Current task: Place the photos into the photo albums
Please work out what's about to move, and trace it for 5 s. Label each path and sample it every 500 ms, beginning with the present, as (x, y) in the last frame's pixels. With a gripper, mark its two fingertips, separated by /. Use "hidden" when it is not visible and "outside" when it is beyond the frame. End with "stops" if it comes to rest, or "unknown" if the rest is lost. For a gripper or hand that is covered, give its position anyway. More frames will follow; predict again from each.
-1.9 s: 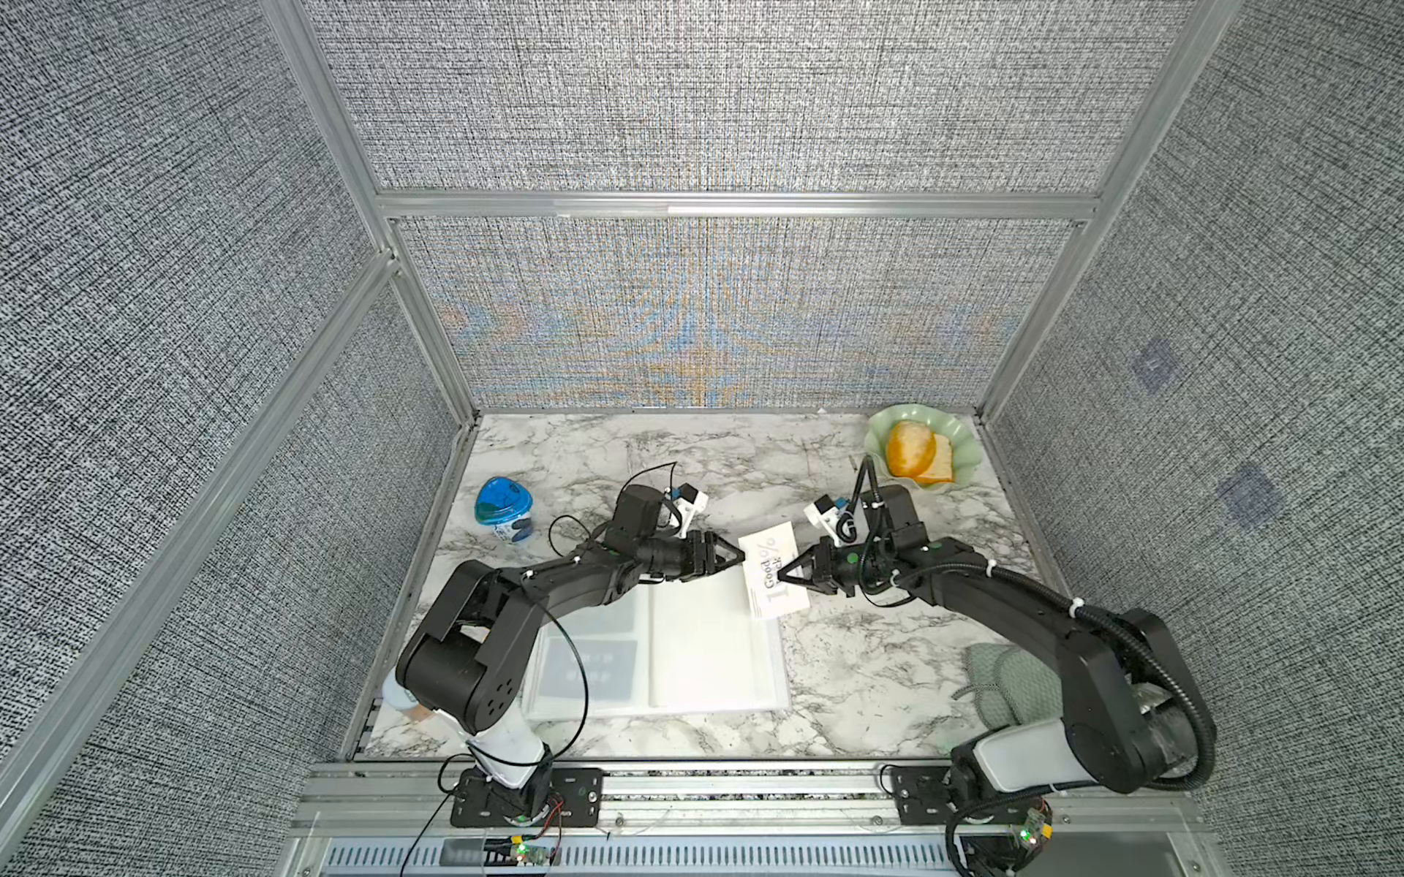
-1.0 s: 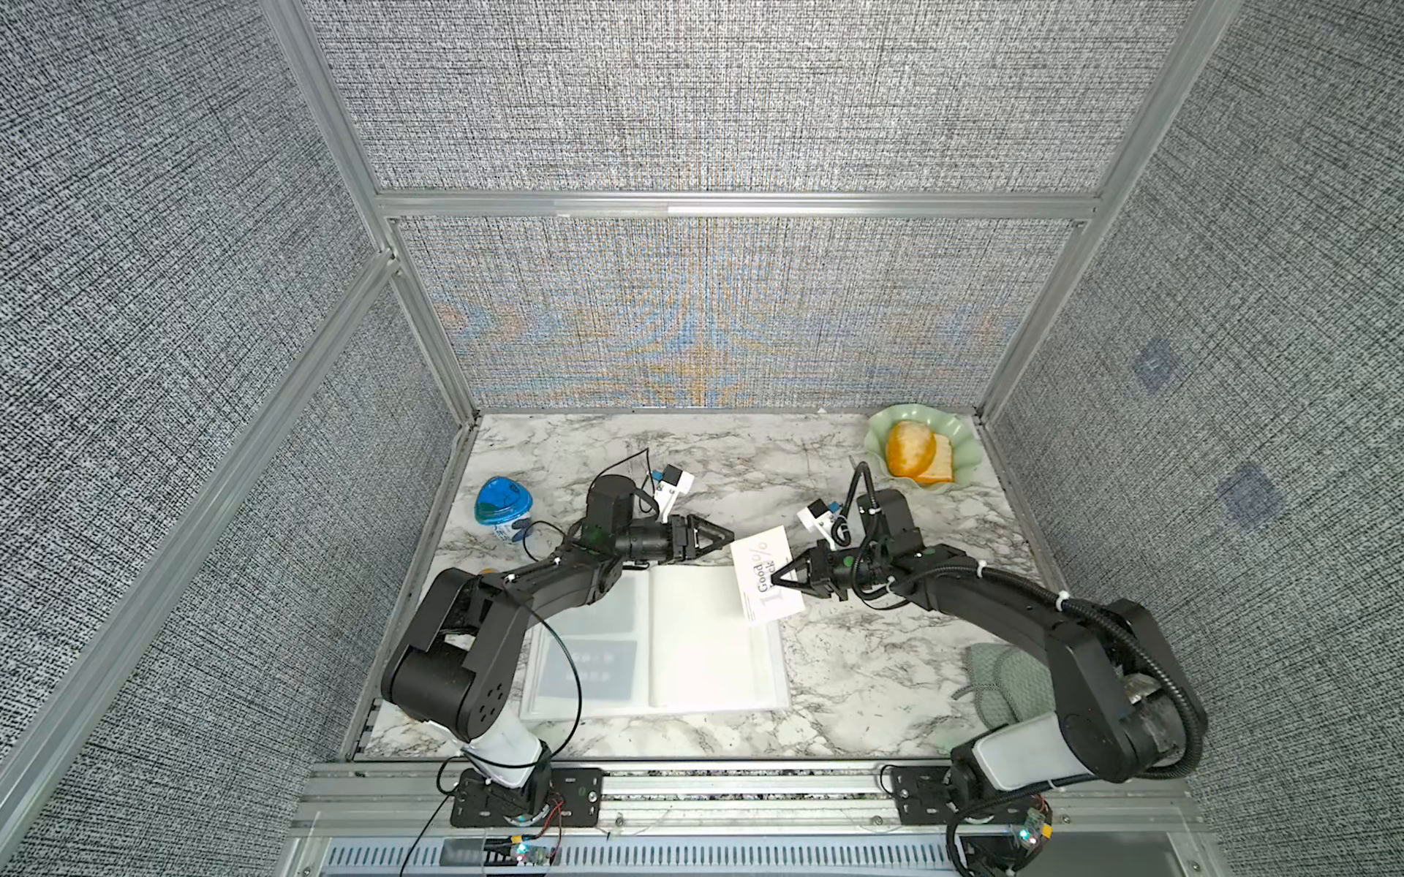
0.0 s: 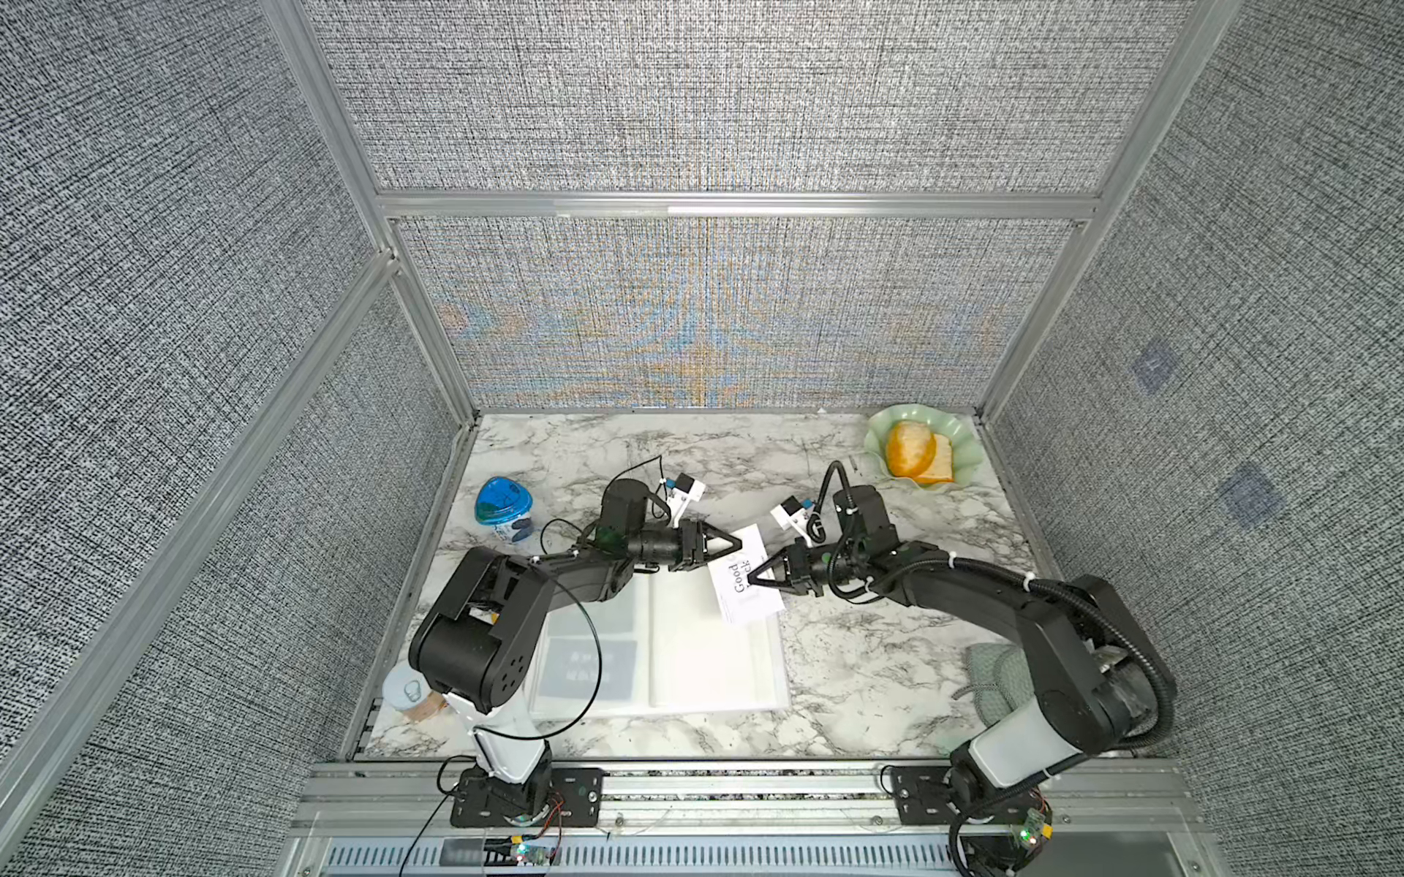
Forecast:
white Good Luck photo card: (744, 574) (740, 568) (712, 546) (689, 534) (679, 534) (676, 533) (687, 568) (689, 577) (689, 584) (689, 594) (680, 599)
robot's left gripper: (733, 550)/(740, 545) (736, 544)/(736, 544) (690, 516)/(690, 516) (667, 517)/(667, 517) (655, 524)/(655, 524) (621, 526)/(632, 513) (584, 593)/(598, 582) (577, 611)/(590, 601) (567, 612)/(580, 602) (561, 615)/(574, 605) (547, 618)/(561, 607)
robot's right gripper: (749, 579)/(749, 579) (753, 570)/(757, 574) (746, 574)/(756, 584) (716, 552)/(724, 564) (689, 546)/(691, 550) (688, 538)/(688, 538) (686, 570)/(686, 570) (681, 579)/(682, 579) (680, 581)/(680, 581) (691, 594)/(692, 594) (686, 596)/(686, 596)

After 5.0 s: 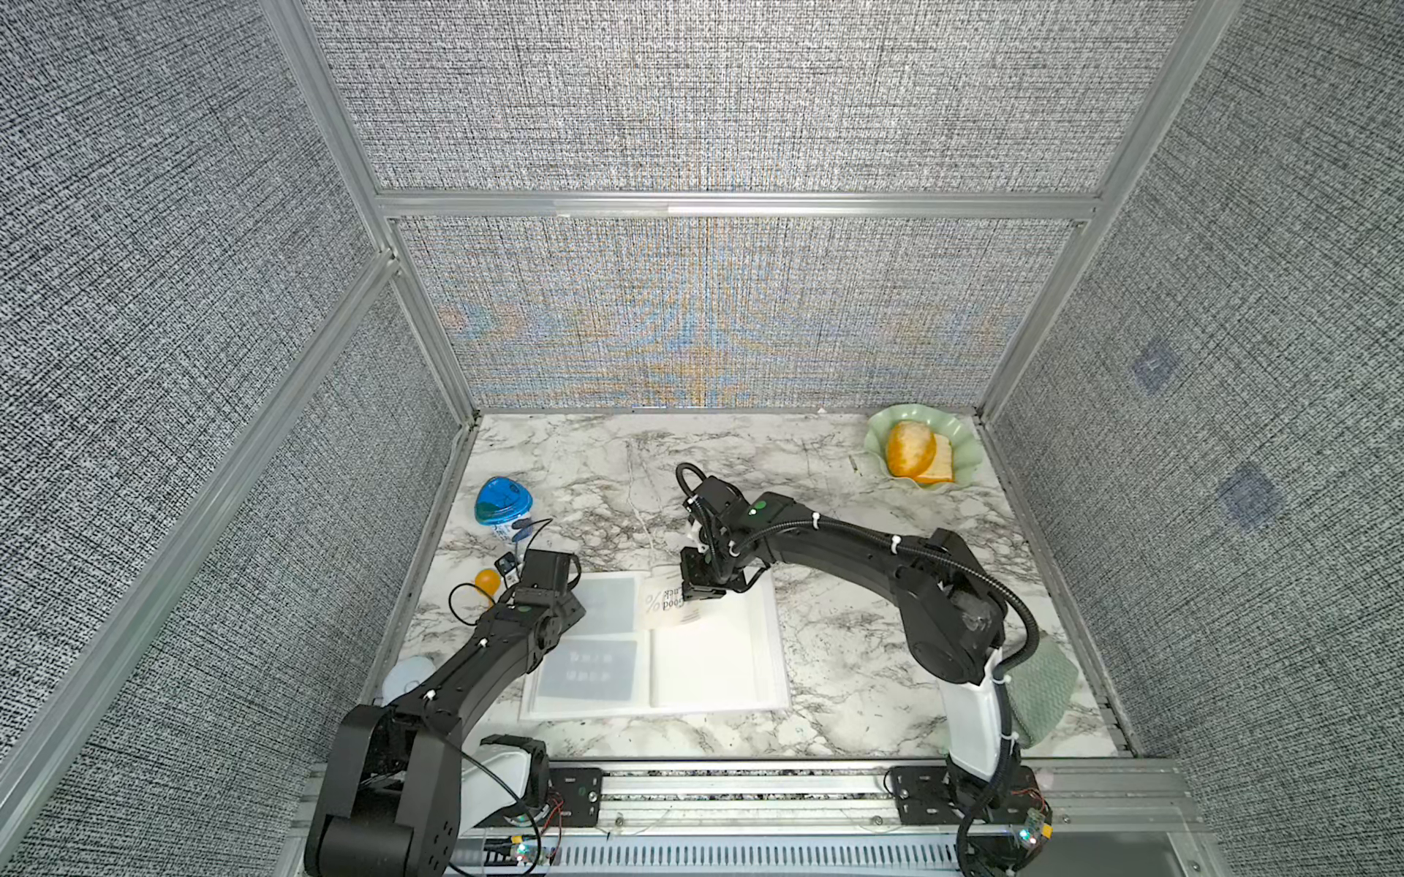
white Good Luck photo card: (680, 599) (658, 603) (641, 603) (630, 604) (620, 605) (610, 605) (597, 607) (603, 605) (622, 607) (647, 601) (684, 592)
pale pink photo album: (656, 640) (656, 640) (656, 640) (656, 640) (656, 640) (656, 640) (656, 640) (660, 640) (681, 642) (706, 636) (741, 625)
robot's left gripper: (547, 618)/(561, 607) (532, 622)/(546, 611) (535, 622)/(548, 610) (535, 621)/(548, 610) (530, 622)/(543, 610) (528, 624)/(541, 612) (532, 621)/(545, 609) (542, 611)/(555, 600) (559, 616)/(571, 604) (586, 611)/(598, 600) (620, 597)/(633, 587)
robot's right gripper: (686, 596)/(686, 596) (674, 602)/(675, 602) (654, 604)/(660, 604) (670, 601)/(682, 602) (660, 603)/(672, 604) (639, 605)/(651, 606) (628, 609)/(640, 610) (645, 603)/(665, 605) (684, 602)/(705, 606) (714, 590)/(734, 597) (757, 576)/(777, 583)

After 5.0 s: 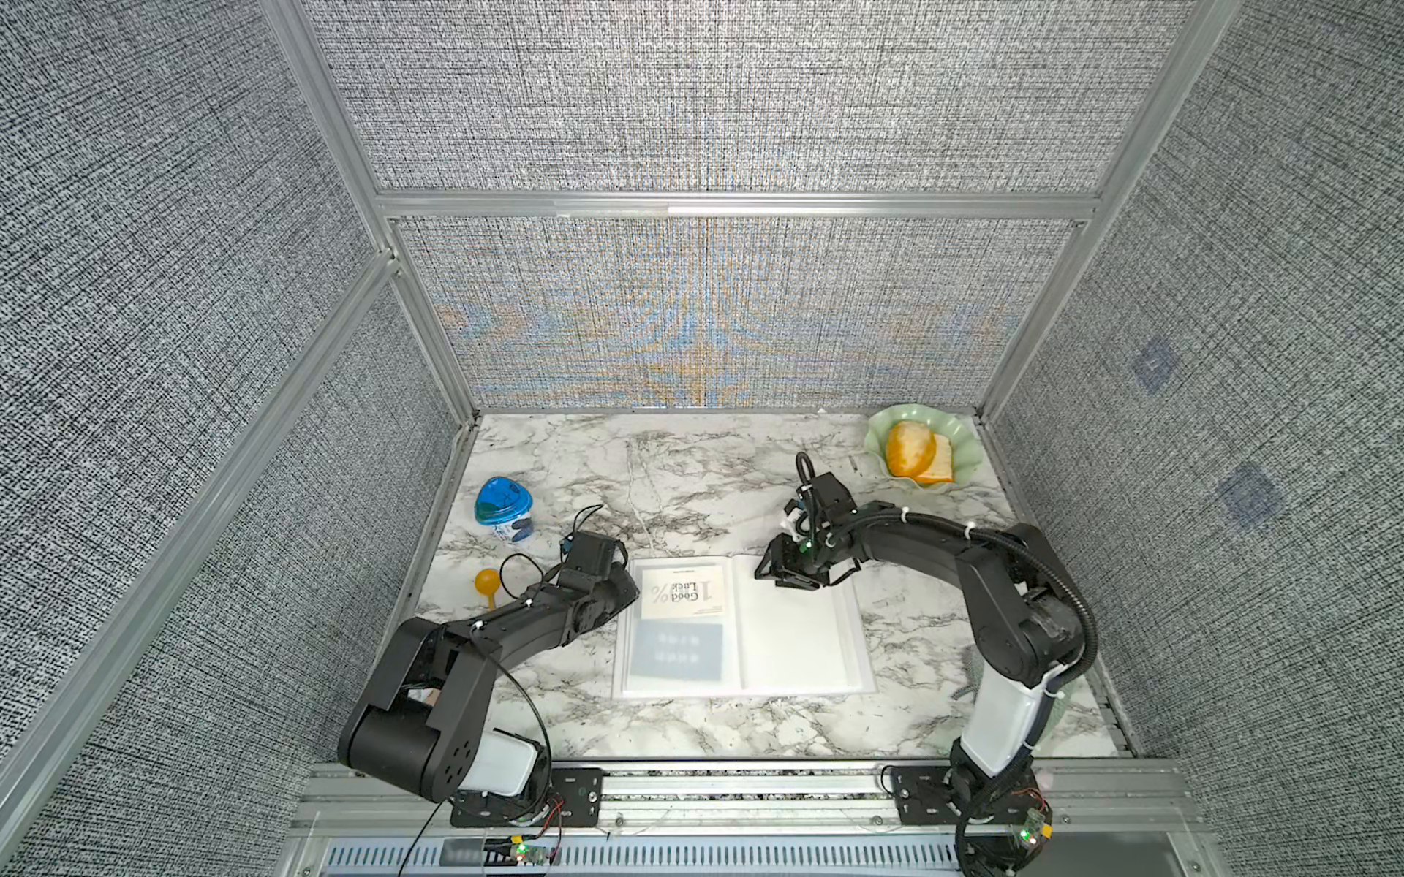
pale pink photo album: (741, 625) (744, 625) (746, 625) (751, 625) (759, 625) (760, 625) (764, 625) stops
robot's left gripper: (620, 597)/(633, 587) (605, 604)/(636, 584) (607, 624)/(640, 609) (630, 613)/(659, 602) (637, 611)/(665, 602) stops
robot's right gripper: (757, 576)/(777, 583) (786, 584)/(812, 591) (826, 627)/(863, 636) (846, 663)/(887, 673) (848, 667)/(905, 679) (835, 661)/(890, 674) (829, 649)/(884, 663) (830, 643)/(884, 655) (846, 674)/(903, 687) (844, 676)/(900, 691) (842, 658)/(899, 670)

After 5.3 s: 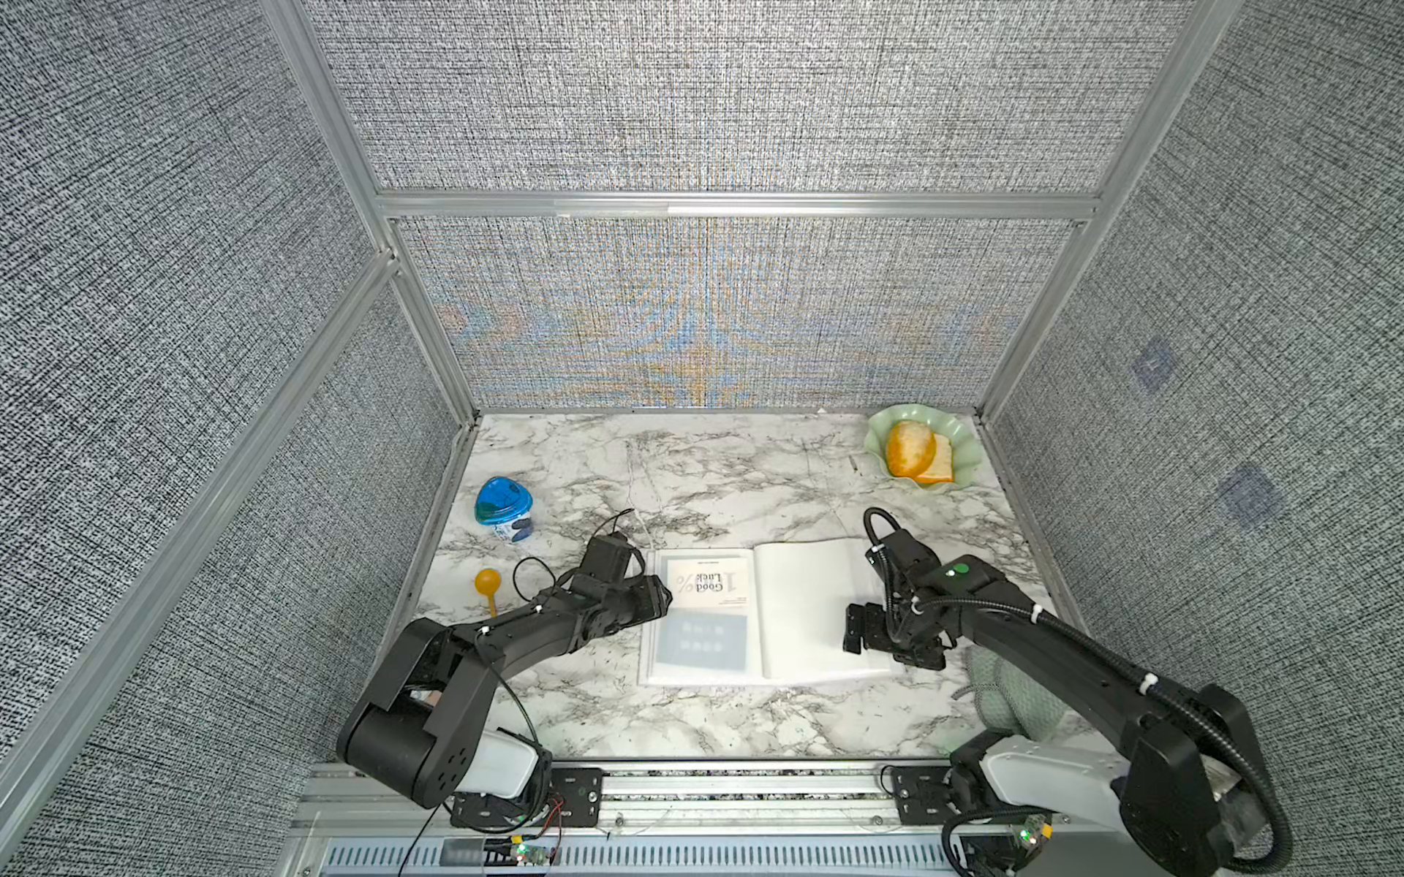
pale pink photo album: (770, 614) (755, 610) (739, 605) (726, 607) stops
robot's left gripper: (645, 614)/(671, 605) (645, 611)/(670, 602) (646, 610)/(671, 601) (655, 607)/(679, 599) (656, 611)/(680, 603) (644, 618)/(670, 610) (599, 603)/(634, 590) (595, 562)/(639, 548) (584, 538)/(627, 523) (546, 538)/(587, 526) (489, 549)/(544, 532)
robot's right gripper: (843, 647)/(898, 658) (812, 616)/(857, 622) (781, 593)/(823, 595) (751, 580)/(790, 579) (722, 586)/(761, 583) (693, 579)/(729, 577) (693, 562)/(740, 562) (819, 515)/(866, 532) (898, 523)/(948, 545) (912, 538)/(967, 556) (912, 539)/(967, 551)

